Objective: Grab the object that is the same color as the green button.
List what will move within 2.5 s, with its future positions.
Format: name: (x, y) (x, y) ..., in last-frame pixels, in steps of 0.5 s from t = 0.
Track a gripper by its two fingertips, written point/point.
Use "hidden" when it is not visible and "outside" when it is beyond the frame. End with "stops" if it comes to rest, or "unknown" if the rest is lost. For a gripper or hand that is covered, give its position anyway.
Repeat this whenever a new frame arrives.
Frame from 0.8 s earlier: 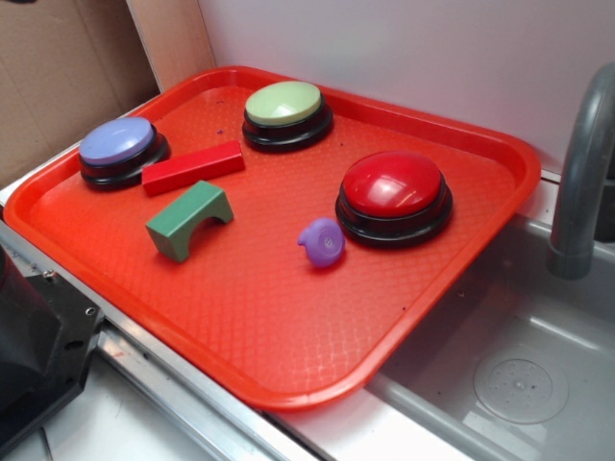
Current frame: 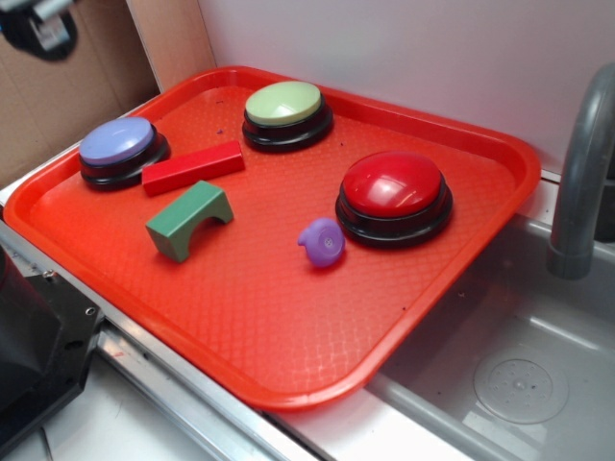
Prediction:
green arch block: (189, 219) (189, 219) (188, 218) (185, 217) (181, 214) (166, 166)
robot's right gripper: (35, 56)/(82, 80) (102, 133)/(152, 166) (151, 185)/(197, 222) (163, 206)/(205, 237) (167, 210)/(202, 232) (148, 153)/(186, 169)

